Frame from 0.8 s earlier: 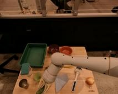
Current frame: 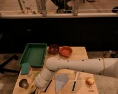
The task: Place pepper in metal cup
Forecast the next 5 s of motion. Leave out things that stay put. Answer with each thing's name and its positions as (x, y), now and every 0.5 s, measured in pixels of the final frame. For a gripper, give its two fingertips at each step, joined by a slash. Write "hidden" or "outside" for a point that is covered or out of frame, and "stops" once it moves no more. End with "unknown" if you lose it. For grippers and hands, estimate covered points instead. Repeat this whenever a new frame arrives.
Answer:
green pepper: (33, 93) (26, 93) (23, 93) (21, 93) (17, 93) (12, 92) (9, 90) (10, 88) (12, 86) (14, 85) (15, 84)
robot's right gripper: outside outside outside outside/(22, 93) outside (12, 93)/(11, 93) (10, 92)/(10, 91) (11, 89)/(10, 88) (12, 87)/(12, 86) (15, 86)/(15, 85) (16, 85)/(16, 84)

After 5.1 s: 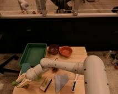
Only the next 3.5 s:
green pepper: (16, 84) (16, 82) (18, 82) stops
robot's right gripper: (16, 85)/(16, 84) (17, 83)/(16, 82) (18, 84)/(18, 83) (18, 84)/(18, 83) (18, 84)/(18, 83) (18, 84)/(18, 83) (18, 85)/(17, 82) (20, 89)/(17, 78)

